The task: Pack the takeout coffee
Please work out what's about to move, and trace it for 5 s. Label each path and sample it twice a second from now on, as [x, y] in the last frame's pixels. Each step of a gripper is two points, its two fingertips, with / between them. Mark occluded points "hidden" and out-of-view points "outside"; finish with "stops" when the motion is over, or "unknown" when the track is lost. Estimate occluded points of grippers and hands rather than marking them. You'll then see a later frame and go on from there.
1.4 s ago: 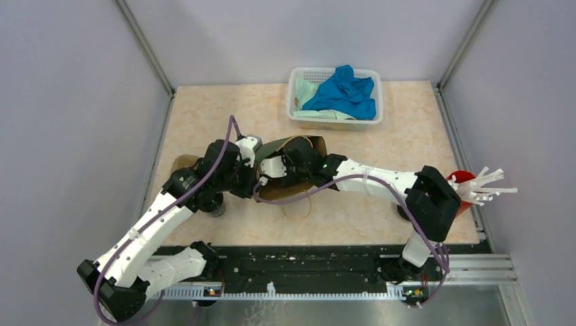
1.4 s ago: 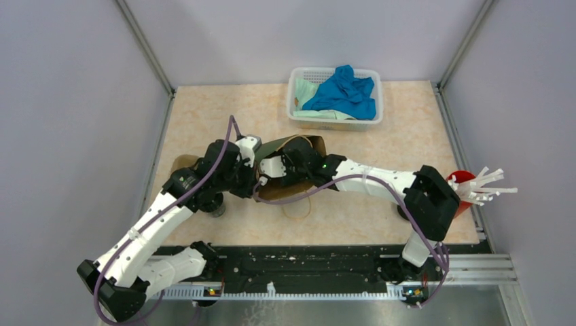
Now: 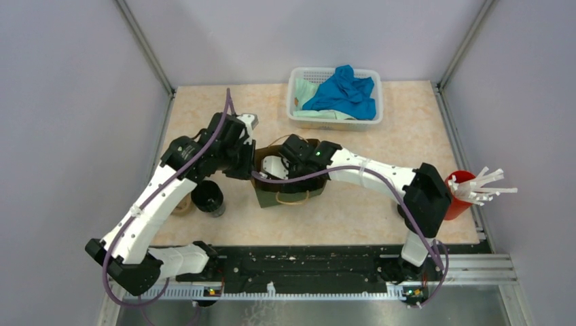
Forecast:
robot's left gripper: [252, 173]/[256, 174] [242, 155]/[250, 157] [238, 151]/[246, 153] [236, 151]/[244, 153] [239, 152]/[247, 154] [241, 148]/[250, 149] [241, 141]/[250, 143] [244, 133]/[254, 134] [266, 125]/[277, 127] [242, 146]/[258, 148] [238, 151]/[256, 151]
robot's right gripper: [302, 190]/[303, 171] [295, 191]/[297, 173] [291, 187]/[293, 169] [292, 189]/[297, 163] [290, 186]/[297, 160] [292, 179]/[303, 153] [290, 174]/[302, 152] [286, 167]/[302, 144] [318, 144]/[344, 121] [372, 109]/[407, 110] [308, 157]/[333, 159]

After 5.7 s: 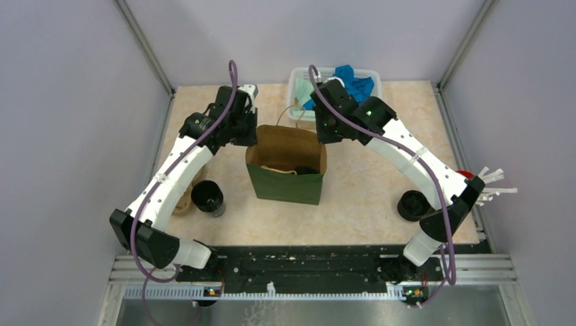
green paper bag: [286, 164] [280, 149] [287, 127] [287, 129] [291, 160] stops
black-lidded coffee cup: [304, 176] [299, 158] [299, 139] [296, 139] [301, 168] hidden hidden hidden hidden hidden hidden
cardboard cup carrier: hidden [280, 159] [284, 139] [282, 140] hidden hidden hidden hidden hidden hidden hidden
robot's left gripper: [256, 139]/[256, 139] [254, 128]/[254, 128] [255, 114]/[255, 114] [252, 114]/[252, 114] [254, 141]/[254, 141] [244, 143]/[259, 140] [235, 134]/[259, 132] [240, 135]/[263, 136] [251, 137]/[272, 138] stops
robot's right gripper: [320, 137]/[322, 137] [318, 121]/[319, 121] [310, 113]/[310, 113] [312, 113]/[312, 113] [315, 132]/[315, 132] [310, 122]/[337, 119] [381, 122]/[414, 128] [429, 153]/[455, 162] [460, 152]/[481, 166] [470, 170]/[486, 188] [470, 176]/[480, 187]

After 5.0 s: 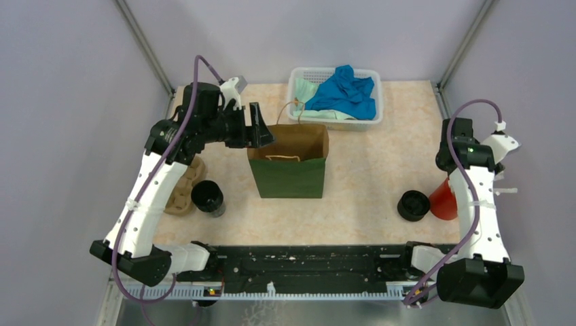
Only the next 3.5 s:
white wrapped straw: [475, 184] [475, 184] hidden [412, 116] [340, 124] [292, 129] [301, 149] [300, 150]
robot's left gripper: [255, 139]/[275, 139] [254, 139]/[274, 139] [255, 141]/[275, 140] [246, 141]/[266, 142] [228, 137]/[251, 138] [224, 137]/[248, 137] [214, 128]/[242, 131] [206, 120]/[235, 124]
robot's right gripper: [470, 176]/[480, 187] [474, 182]/[475, 183] [492, 166]/[492, 166] [473, 137]/[473, 137] [380, 94]/[380, 94] [314, 106]/[315, 106] [275, 121]/[298, 112] [380, 124]/[411, 122]

